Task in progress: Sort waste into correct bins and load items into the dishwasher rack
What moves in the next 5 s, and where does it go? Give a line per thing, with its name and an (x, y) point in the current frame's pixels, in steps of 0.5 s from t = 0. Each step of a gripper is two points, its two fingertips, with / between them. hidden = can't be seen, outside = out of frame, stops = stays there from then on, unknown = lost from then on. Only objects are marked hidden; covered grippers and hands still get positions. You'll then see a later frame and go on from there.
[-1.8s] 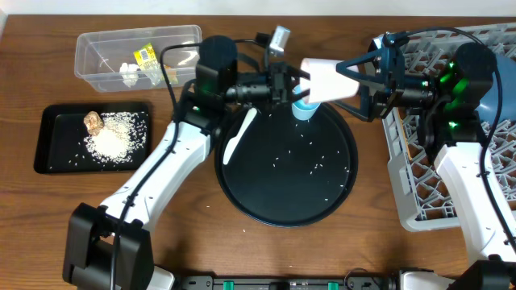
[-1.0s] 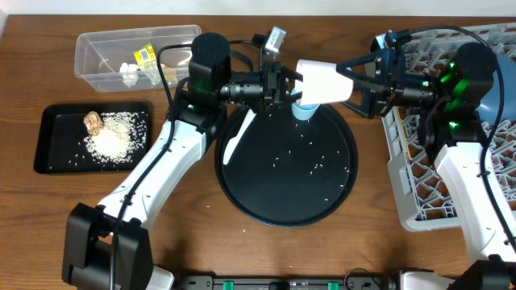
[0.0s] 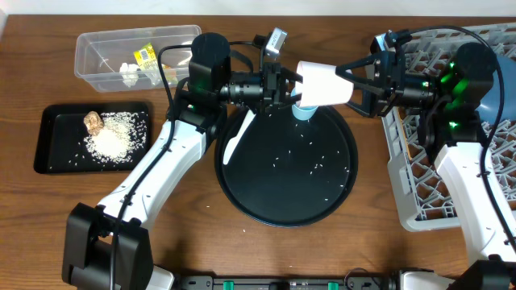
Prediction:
pink cup: (324, 84) (324, 83) (324, 82) (324, 81) (323, 80) (332, 74) (353, 63) (360, 51) (369, 66) (448, 77) (509, 122)
left gripper: (303, 79)/(302, 97) (303, 79)/(302, 97) (302, 76)/(301, 96) (302, 73)/(300, 95) (301, 70)/(300, 94) (309, 74)/(307, 94) (305, 80)/(298, 94) (303, 87)/(294, 99) (300, 96)/(292, 106) (298, 100)/(291, 109) (295, 107)/(287, 115)
right gripper: (336, 70)/(344, 101) (335, 71)/(344, 101) (335, 71)/(343, 100) (334, 71)/(343, 99) (334, 72)/(342, 98) (344, 67)/(351, 94) (366, 59)/(372, 85) (372, 51)/(381, 75) (374, 62)/(389, 84) (449, 73)/(459, 93) (502, 98)/(513, 117)

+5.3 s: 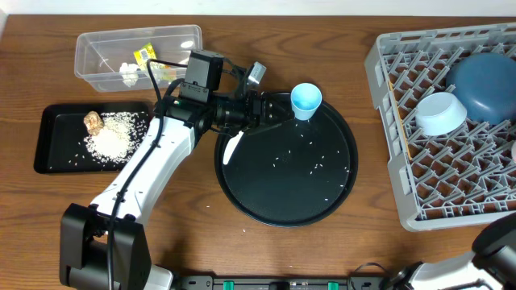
light blue cup: (306, 101) (306, 101) (306, 101) (305, 102) (305, 102) (305, 103) (312, 103) (323, 102) (318, 92) (306, 75) (312, 68)
left gripper: (293, 112)/(284, 120) (291, 112)/(282, 120) (297, 114)/(287, 124) (301, 113)/(292, 125) (301, 107)/(297, 121) (301, 101)/(302, 117) (306, 99)/(305, 115) (316, 100)/(307, 115) (303, 87)/(296, 105) (283, 68)/(283, 92) (292, 62)/(292, 84)
right gripper: outside outside outside (438, 80)/(453, 89) (412, 90)/(427, 99) (387, 101)/(401, 110) (374, 104)/(388, 113) (369, 102)/(385, 112) (367, 85)/(374, 100) (365, 62)/(359, 83) (358, 53)/(348, 82)

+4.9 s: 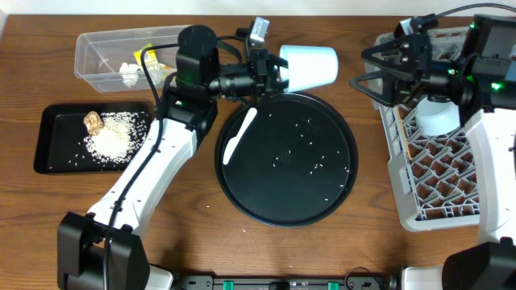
light blue cup: (308, 68) (323, 66) (328, 68) (331, 70) (330, 70) (327, 68) (322, 65) stops
left gripper: (288, 63)/(289, 85) (302, 61)/(303, 83) (307, 64)/(307, 85) (310, 65)/(310, 87) (309, 65)/(309, 87) (306, 63)/(306, 85) (302, 61)/(302, 83) stops
right gripper: (362, 54)/(351, 81) (348, 52)/(340, 83) (346, 51)/(345, 84) (342, 51)/(348, 86) (335, 52)/(343, 87) (335, 52)/(340, 85) (335, 52)/(336, 83) (335, 53)/(339, 84) (335, 54)/(341, 84) stops

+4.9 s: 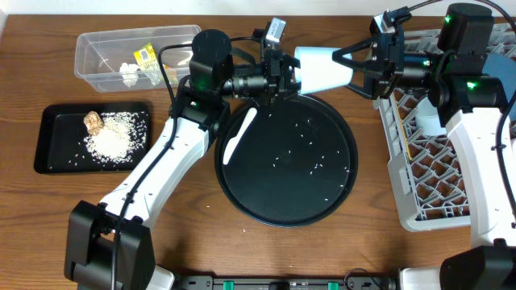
light blue cup: (322, 69) (322, 70) (322, 67) (336, 66) (357, 68) (472, 91) hidden hidden hidden hidden hidden
left gripper: (300, 63)/(301, 86) (298, 60)/(300, 87) (297, 57)/(298, 78) (288, 67)/(287, 80) (274, 84)/(271, 93) (274, 85)/(270, 93) (274, 93)/(269, 101) (272, 94)/(267, 103) (270, 94)/(264, 104) (267, 98)/(259, 108) (261, 106)/(250, 116)
right gripper: (332, 55)/(344, 85) (332, 55)/(344, 85) (332, 52)/(345, 81) (343, 53)/(359, 80) (361, 57)/(380, 83) (480, 80)/(493, 103) outside outside outside outside outside

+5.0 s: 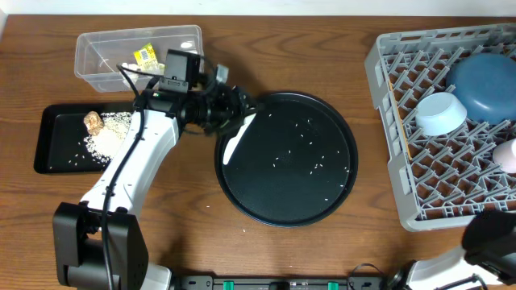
left gripper: (261, 106)/(250, 116) (242, 108)/(237, 122) (233, 112)/(234, 127) (240, 119)/(247, 131) (245, 125)/(257, 134) (243, 125)/(256, 133) (243, 123)/(256, 131) stops

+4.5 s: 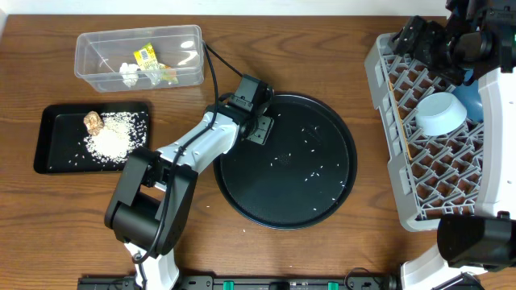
left gripper: (245, 119)/(257, 127) (246, 121)/(258, 128) (247, 122)/(259, 129) (248, 123)/(260, 130) (247, 124)/(260, 132) (247, 126)/(260, 133) (250, 126)/(263, 134) (251, 126)/(264, 133) (253, 124)/(265, 131) (256, 123)/(266, 129) (258, 123)/(267, 128)

